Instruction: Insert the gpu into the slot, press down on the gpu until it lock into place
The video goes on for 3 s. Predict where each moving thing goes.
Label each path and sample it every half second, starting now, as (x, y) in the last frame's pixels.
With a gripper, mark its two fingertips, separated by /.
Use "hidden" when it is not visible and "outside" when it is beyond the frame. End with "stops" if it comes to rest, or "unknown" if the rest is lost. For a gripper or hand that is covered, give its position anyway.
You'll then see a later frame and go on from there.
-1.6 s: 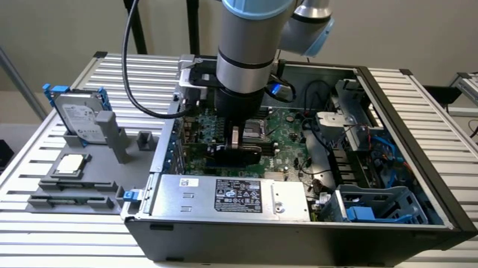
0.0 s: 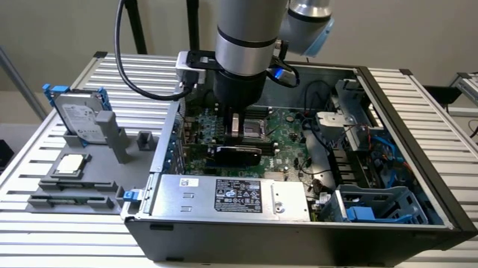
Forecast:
gripper: (229, 134)/(229, 142) (226, 137)/(226, 138) (224, 138)/(224, 139) (223, 140)/(223, 141) stops

